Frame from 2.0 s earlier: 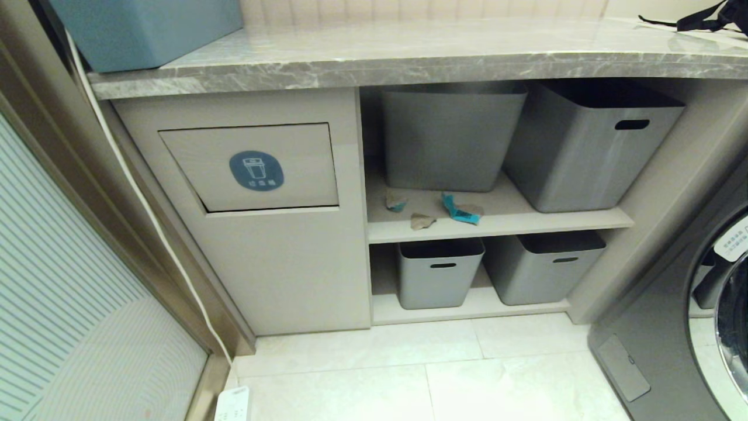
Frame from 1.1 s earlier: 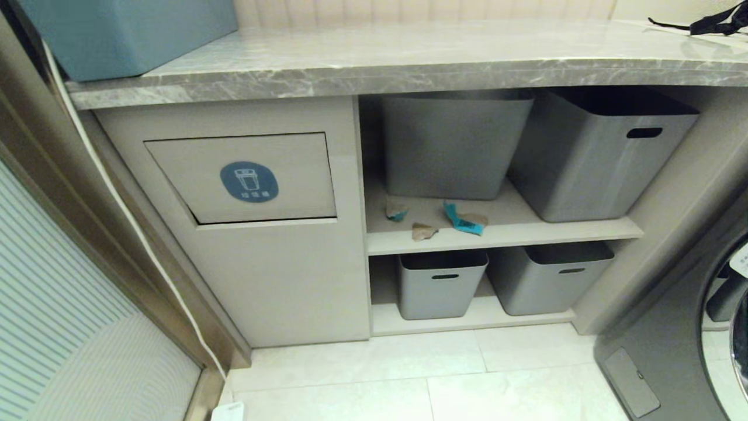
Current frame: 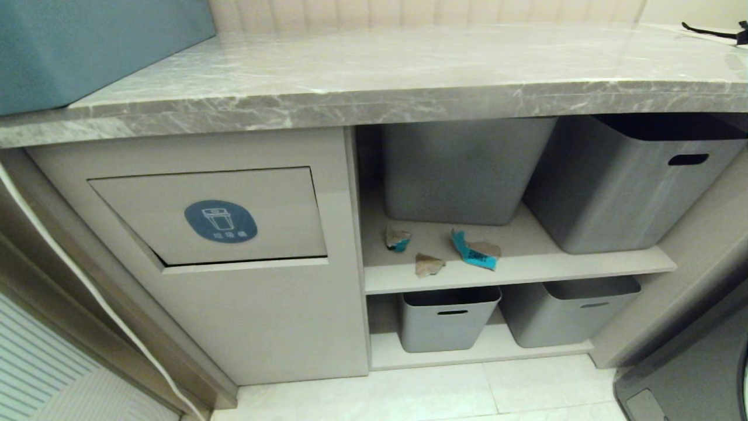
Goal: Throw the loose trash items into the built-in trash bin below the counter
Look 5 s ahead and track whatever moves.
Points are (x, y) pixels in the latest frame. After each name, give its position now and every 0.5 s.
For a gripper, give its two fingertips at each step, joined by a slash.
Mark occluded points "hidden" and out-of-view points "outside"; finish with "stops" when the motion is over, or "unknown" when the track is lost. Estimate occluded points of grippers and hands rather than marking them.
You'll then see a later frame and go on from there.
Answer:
large brown and teal cardboard scrap: (476, 250) (480, 251) (528, 261) stops
trash bin flap with blue label: (217, 216) (223, 214) (286, 201) stops
robot's right gripper: outside outside outside outside outside (639, 256)/(641, 256) (551, 269)/(569, 271) (510, 262)/(545, 258) (500, 252)/(541, 244) (489, 247)/(531, 240) (491, 248)/(535, 241)

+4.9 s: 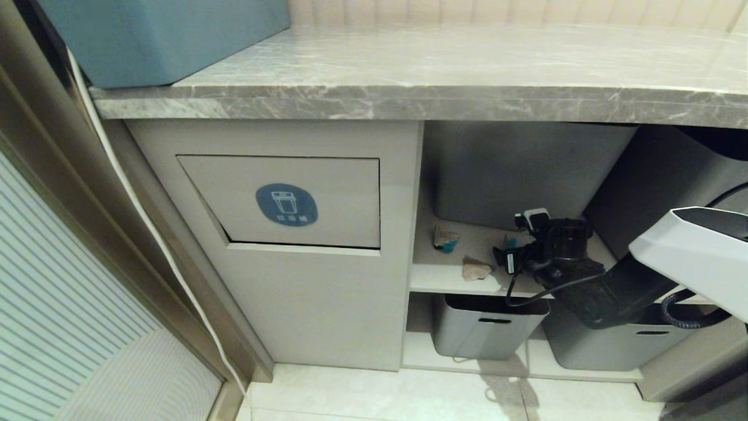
large brown and teal cardboard scrap: (528, 261) (527, 259) (527, 255) (535, 260) (546, 280) (558, 303) (542, 313) (511, 315) (480, 317) (481, 336) (474, 365)
robot's left gripper: outside outside outside outside outside outside outside outside outside (24, 320)/(24, 321) (236, 336)/(237, 337)
robot's right gripper: (491, 247)/(535, 241) (495, 246)/(531, 242) (512, 244)/(513, 244) (518, 250)/(519, 250) (530, 267)/(532, 267) (556, 296)/(558, 295) (530, 291)/(531, 291) (483, 274)/(484, 274) (475, 307)/(476, 307) (478, 330)/(478, 329) (472, 357)/(472, 355)

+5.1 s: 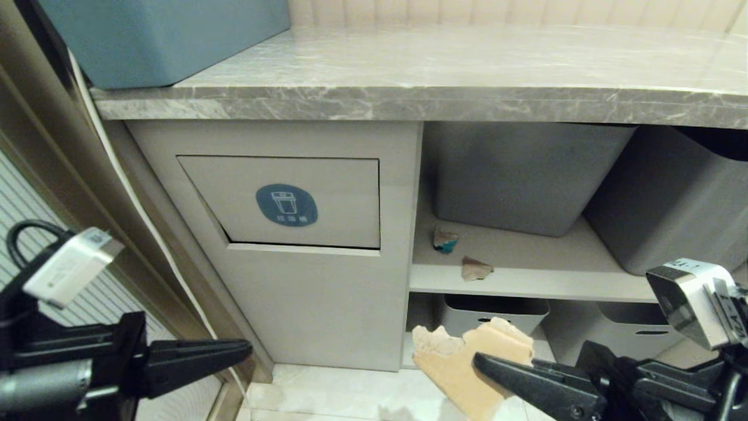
large brown and teal cardboard scrap: (473, 368) (442, 357) (410, 309) (414, 302) (413, 316) (402, 326) (390, 318) (386, 313) (383, 317) (372, 308) (327, 306)
robot's left gripper: (250, 334)/(250, 336) (309, 303)/(315, 314) (329, 268)/(352, 307) (345, 300)/(371, 372) (352, 302)/(381, 383) (374, 303)/(405, 391) (395, 308)/(430, 399) (407, 319)/(430, 375) (415, 345)/(416, 349) (408, 348)/(410, 352) (366, 316)/(368, 318)
robot's right gripper: (470, 365)/(470, 363) (438, 352)/(438, 350) (408, 300)/(408, 299) (413, 287)/(414, 287) (413, 304)/(413, 303) (401, 317)/(401, 316) (388, 305)/(388, 304) (386, 302)/(386, 301) (387, 303)/(387, 302) (388, 306)/(391, 298) (465, 242)/(464, 247)

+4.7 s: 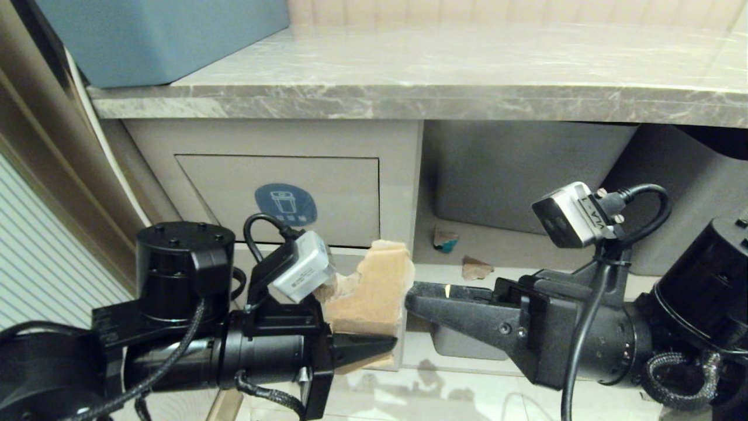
large brown and teal cardboard scrap: (367, 304) (292, 308) (231, 305) (197, 293) (195, 277) (228, 248) (253, 226) (261, 221) (266, 218) (268, 215) (276, 205)
trash bin flap with blue label: (286, 201) (286, 201) (286, 201) (286, 201) (286, 201) (286, 201) (286, 201) (286, 200) (287, 198) (288, 194) (289, 178)
robot's left gripper: (397, 333)/(399, 336) (324, 310)/(325, 312) (271, 320)/(273, 321) (234, 299)/(236, 300) (232, 290)/(235, 290) (265, 255)/(267, 255) (282, 232)/(284, 233) (288, 231)/(290, 231) (290, 230)/(292, 230) (287, 225)/(289, 225) (295, 208)/(296, 209)
robot's right gripper: (402, 305)/(405, 292) (541, 197)/(538, 212) (671, 317)/(671, 317) outside outside outside outside outside outside outside outside

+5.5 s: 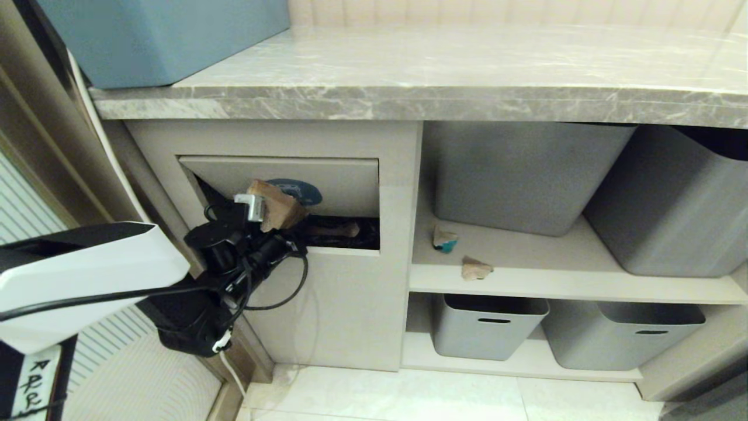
robot's left gripper: (297, 212)/(311, 213) (297, 201)/(329, 202) (291, 198)/(329, 197) (282, 194)/(325, 189) (286, 189)/(330, 181) (285, 195)/(331, 186) (282, 211)/(334, 197) (244, 213)/(302, 192) (205, 202)/(267, 176) (176, 206)/(211, 190) (48, 196)/(50, 195)

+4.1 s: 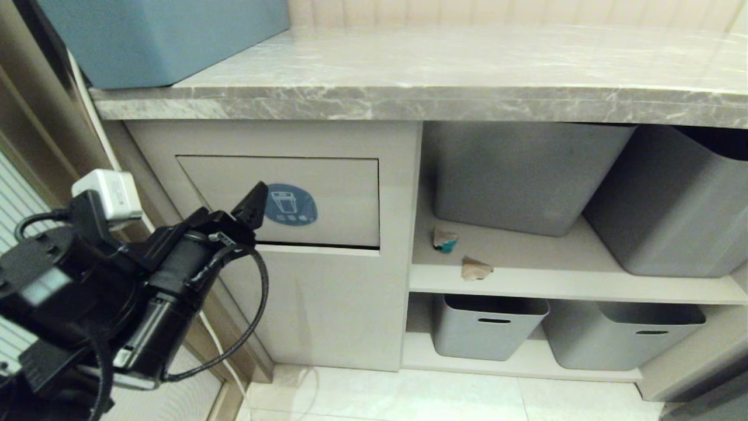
trash bin flap with blue label: (286, 201) (286, 201) (286, 201) (286, 201) (286, 201) (286, 201) (286, 201) (262, 201) (215, 201) (161, 202) (141, 204)
robot's left gripper: (199, 204)/(261, 178) (172, 205)/(203, 190) (12, 199)/(15, 198) (64, 309)/(67, 308) outside outside stops

